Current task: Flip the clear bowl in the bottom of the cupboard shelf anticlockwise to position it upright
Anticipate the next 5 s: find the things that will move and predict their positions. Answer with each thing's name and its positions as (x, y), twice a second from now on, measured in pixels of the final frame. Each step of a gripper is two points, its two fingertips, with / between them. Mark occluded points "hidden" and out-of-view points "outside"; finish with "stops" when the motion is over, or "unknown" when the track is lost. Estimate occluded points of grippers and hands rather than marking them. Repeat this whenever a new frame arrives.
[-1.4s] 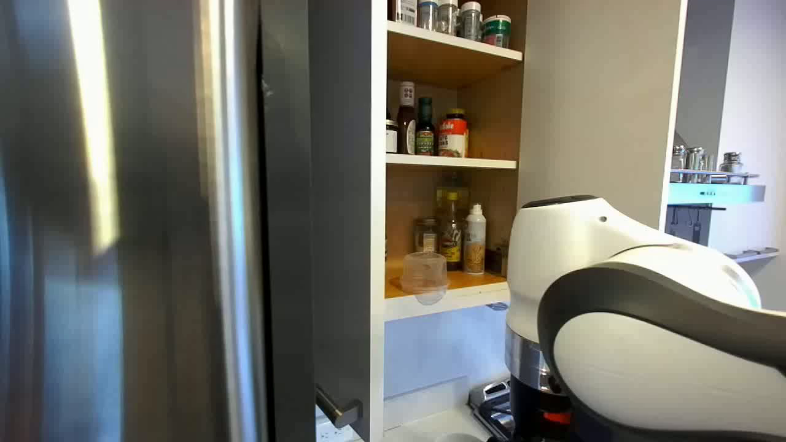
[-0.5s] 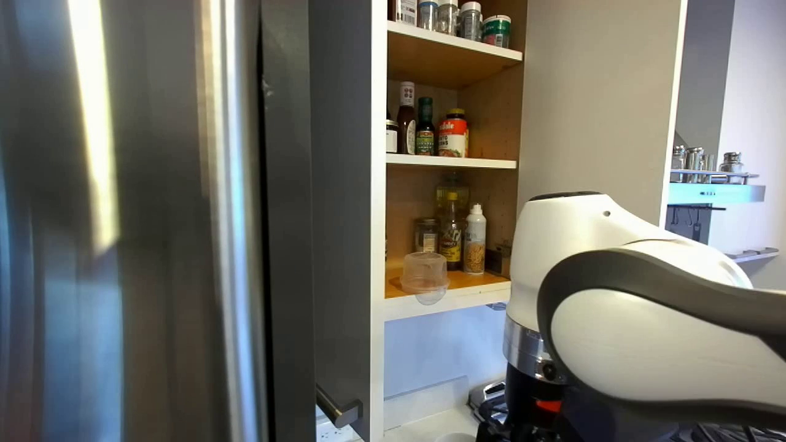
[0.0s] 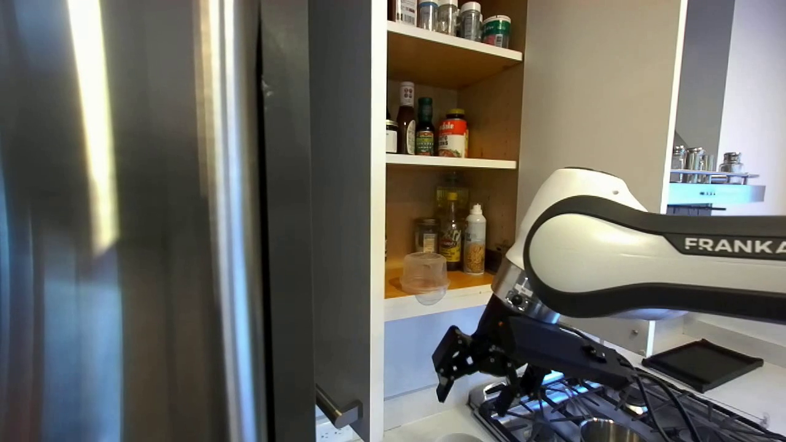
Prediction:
gripper: (497, 409)/(443, 396) (480, 372)/(435, 346) (479, 365)/(435, 338) (465, 336)/(434, 298) (453, 316)/(438, 275) (449, 308)/(440, 267) (447, 298)/(439, 257) (444, 293)/(438, 253) stops

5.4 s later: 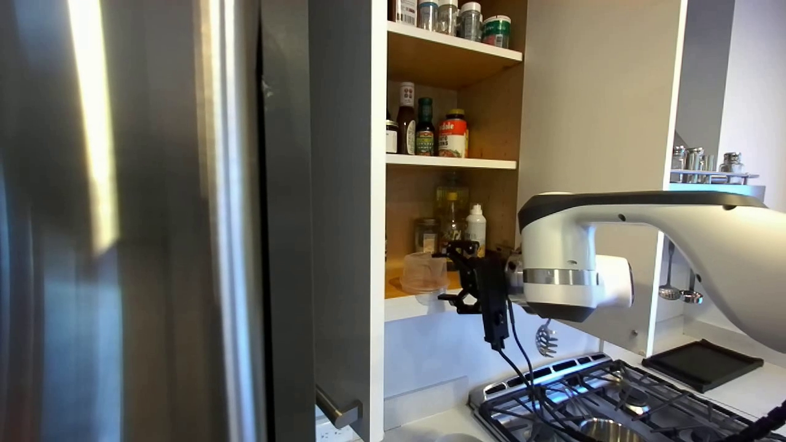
clear plastic bowl: (424, 273) (424, 273) (424, 273) (420, 270) (416, 267) (417, 260) (421, 246) (425, 237) (427, 235) (429, 233) (431, 230)
gripper: (439, 295)/(434, 257) (438, 295)/(433, 258) (437, 296)/(432, 259) (435, 292)/(431, 259) (433, 280)/(432, 266) (436, 274)/(435, 264) (439, 258)/(437, 249) (448, 248)/(444, 240) (453, 242)/(447, 237) (453, 240)/(447, 236) (455, 231)/(449, 231)

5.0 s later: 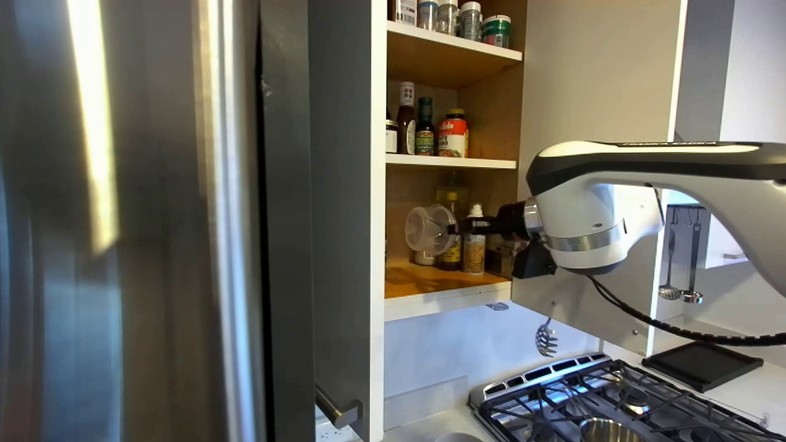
clear plastic bowl: (431, 230) (432, 235) (432, 241) (428, 242) (426, 246) (425, 250) (427, 256) (430, 263) (431, 267) stops
gripper: (455, 231)/(449, 231) (456, 226)/(450, 230) (457, 235)/(453, 241) (454, 236)/(450, 243) (451, 237)/(447, 245) (447, 238)/(446, 248) (447, 243)/(447, 253) (448, 249)/(448, 260) (450, 255)/(451, 265) stops

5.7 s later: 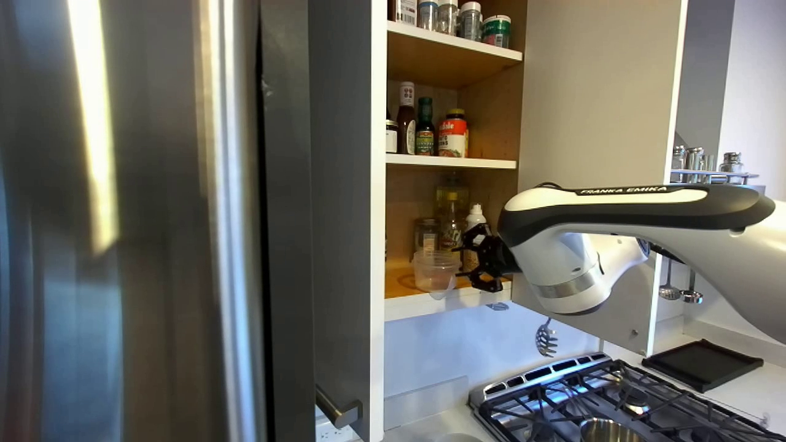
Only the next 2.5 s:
gripper: (454, 251)/(458, 274) (463, 243)/(469, 281) (476, 245)/(477, 282) (483, 237)/(478, 269) (490, 254)/(475, 276) (484, 251)/(461, 265)

